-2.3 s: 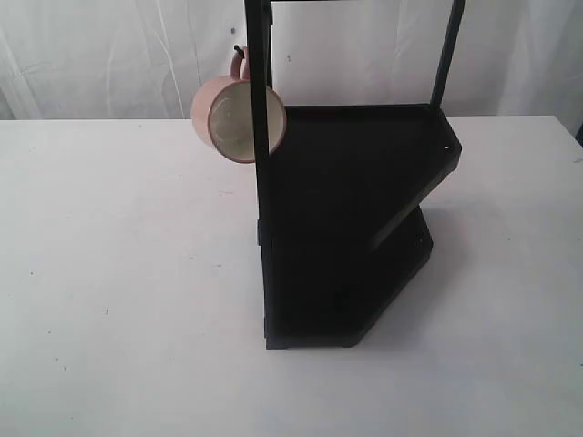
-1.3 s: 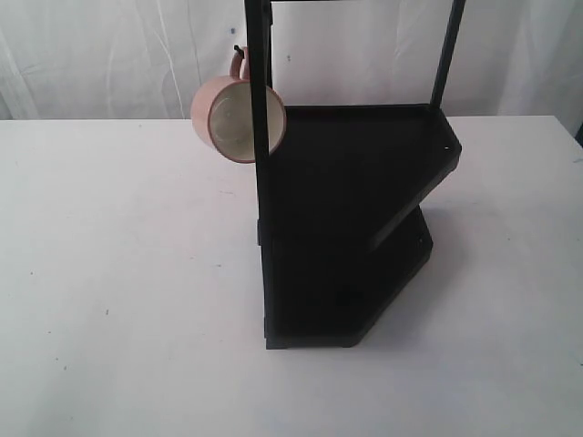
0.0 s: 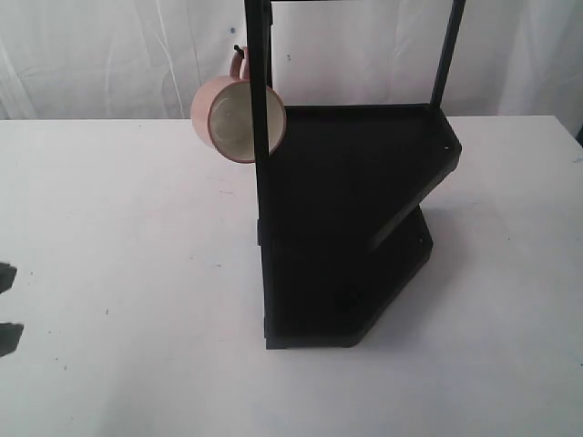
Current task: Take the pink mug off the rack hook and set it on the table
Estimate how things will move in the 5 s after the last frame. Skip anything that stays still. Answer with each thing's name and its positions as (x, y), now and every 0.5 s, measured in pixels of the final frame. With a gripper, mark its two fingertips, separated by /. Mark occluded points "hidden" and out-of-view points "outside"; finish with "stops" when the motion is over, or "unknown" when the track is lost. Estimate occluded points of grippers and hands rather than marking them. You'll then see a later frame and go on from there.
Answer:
pink mug: (239, 117) (239, 117) (239, 117) (239, 117) (239, 117) (239, 117) (239, 117) (238, 117) (236, 116) (232, 114) (227, 111)
robot's left gripper: outside/(2, 276) (36, 166)/(40, 167) (134, 181)/(137, 186) (159, 153)/(162, 156) (123, 106)/(163, 127) (163, 107)/(222, 142) (185, 90)/(244, 116) (186, 116)/(237, 132) (187, 96)/(231, 116) (185, 95)/(220, 118) (183, 98)/(218, 118)

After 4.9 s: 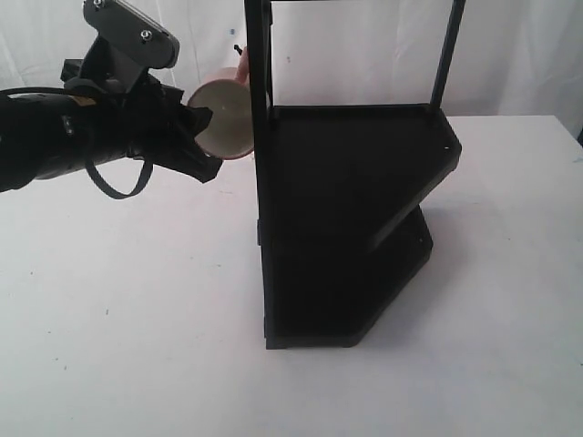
pink mug: (228, 111) (227, 109) (218, 98) (210, 87) (176, 73) (81, 52) (133, 56) (146, 53) hidden (50, 9) (38, 124)
black tiered rack with hook: (348, 187) (357, 191) stops
robot's left gripper: (183, 98)/(218, 119) (190, 97)/(199, 102) (193, 101)/(202, 106) (179, 71)/(188, 76) (149, 44)/(160, 51) outside/(4, 39) (58, 22)/(71, 25) (72, 7)/(85, 13) outside outside outside

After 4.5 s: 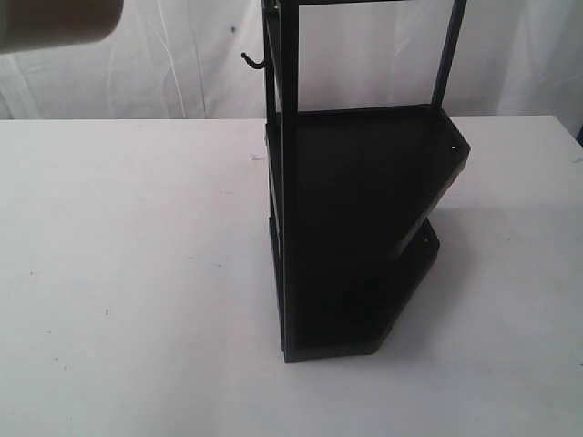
pink mug: (50, 9) (38, 124) (48, 240) (107, 234) (140, 173) (156, 222) (159, 249) (164, 269) (138, 290) (155, 281) (155, 281)
robot's left gripper: outside outside outside (45, 183)/(53, 190) (100, 150)/(109, 155) (121, 193)/(129, 197) (125, 222)/(133, 227) (128, 248)/(137, 252) (107, 251)/(116, 255) (120, 259)/(129, 262) (120, 259)/(129, 262)

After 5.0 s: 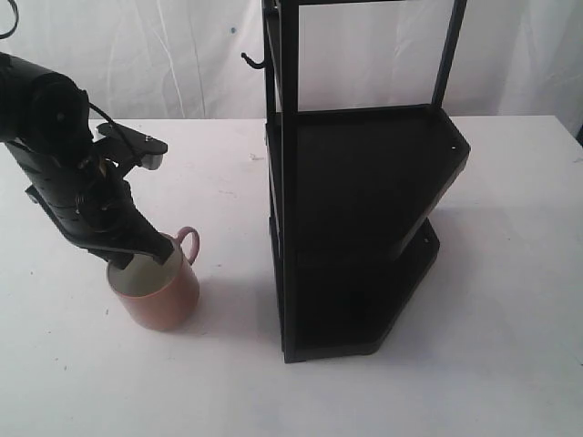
robot's left gripper: (120, 259)/(129, 262) (110, 256)/(138, 266) (110, 233)/(138, 244) (40, 118)/(74, 135) outside outside outside outside outside outside outside

